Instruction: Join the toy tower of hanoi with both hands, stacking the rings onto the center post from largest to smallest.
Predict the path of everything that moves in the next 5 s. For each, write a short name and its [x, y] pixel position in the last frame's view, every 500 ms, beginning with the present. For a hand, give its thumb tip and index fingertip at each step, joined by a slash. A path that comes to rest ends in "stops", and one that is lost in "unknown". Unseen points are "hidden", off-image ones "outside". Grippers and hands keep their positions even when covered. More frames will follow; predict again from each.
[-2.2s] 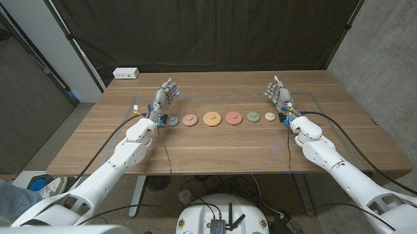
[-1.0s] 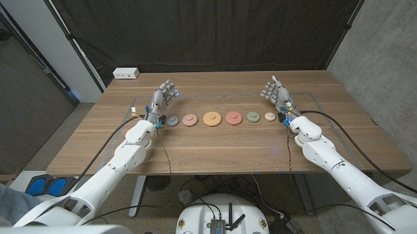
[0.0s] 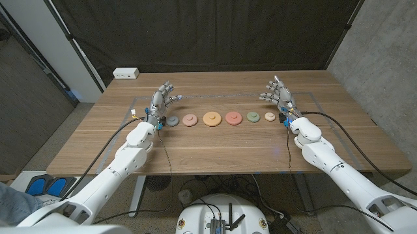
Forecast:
left robot hand: [168, 82]/[172, 85] [168, 83]/[172, 86] [169, 83]/[171, 87] [172, 86]/[171, 87] [175, 89]/[170, 87] [179, 92]/[170, 86] [181, 93]/[171, 85] [182, 94]/[171, 84] stops
right robot hand: [275, 76]/[270, 81] [274, 77]/[270, 82] [272, 78]/[270, 82] [271, 80]/[271, 82] [269, 82]/[272, 81] [267, 84]/[274, 81] [264, 86]/[273, 80] [262, 88]/[273, 79] stops

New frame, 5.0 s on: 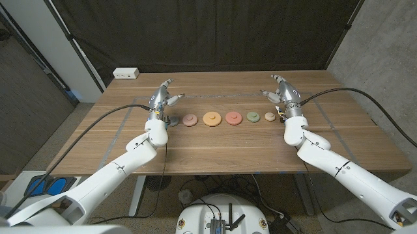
left robot hand: [184, 95]/[173, 79] [184, 96]/[173, 80] [182, 98]/[173, 81] [182, 99]/[173, 82] [182, 100]/[176, 84] [181, 100]/[177, 87] [181, 101]/[178, 89] stops
right robot hand: [260, 90]/[271, 75] [263, 94]/[272, 77] [260, 97]/[268, 80] [261, 98]/[268, 82] [261, 99]/[267, 85] [262, 100]/[267, 87] [261, 101]/[267, 88] [260, 103]/[267, 90] [260, 105]/[266, 92] [261, 109]/[266, 97] [261, 112]/[266, 99]

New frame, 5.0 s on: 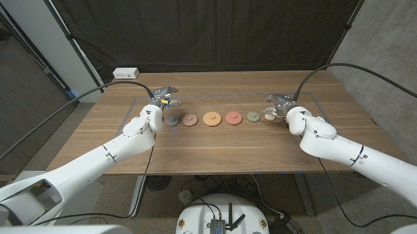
right robot hand: [261, 112]/[266, 99] [260, 114]/[265, 101] [257, 115]/[262, 102] [253, 115]/[257, 101] [248, 114]/[252, 101] [242, 115]/[247, 100] [237, 116]/[242, 101] [233, 117]/[237, 102] [231, 119]/[235, 103] stops

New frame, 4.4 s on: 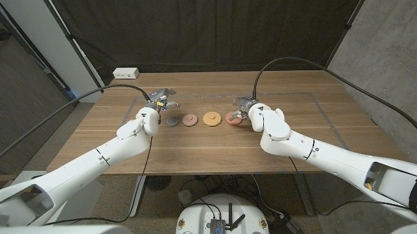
robot's right hand: [232, 113] [231, 113] [232, 116] [232, 115] [234, 119] [236, 121] [235, 123] [236, 121] [237, 120] [238, 118] [238, 115]

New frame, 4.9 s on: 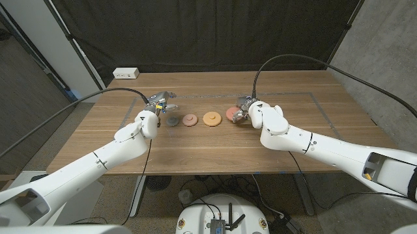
red ring: [234, 114] [231, 113] [229, 112] [226, 112] [221, 112] [216, 112] [213, 113] [212, 113] stops
left robot hand: [177, 107]/[176, 96] [176, 107]/[174, 96] [175, 107]/[173, 96] [173, 107]/[171, 95] [170, 107]/[169, 95] [167, 107]/[167, 95] stops
right robot hand: [233, 121]/[237, 107] [231, 120]/[234, 106] [228, 119]/[232, 105] [225, 118]/[228, 105] [221, 119]/[223, 105] [216, 119]/[218, 105] [213, 119]/[215, 105] [212, 119]/[214, 106] [211, 121]/[213, 107] stops

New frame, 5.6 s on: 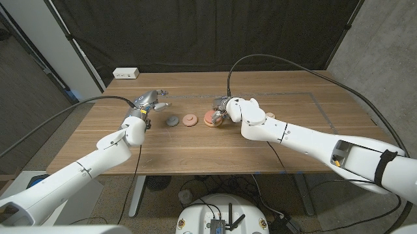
right robot hand: [213, 123]/[215, 109] [213, 123]/[215, 109] [212, 123]/[214, 109] [212, 123]/[214, 108] [212, 122]/[214, 107] [214, 119]/[216, 105] [217, 114]/[218, 101] [222, 110]/[223, 97] [229, 108]/[231, 95] [236, 106]/[239, 93] [244, 105]/[246, 92]

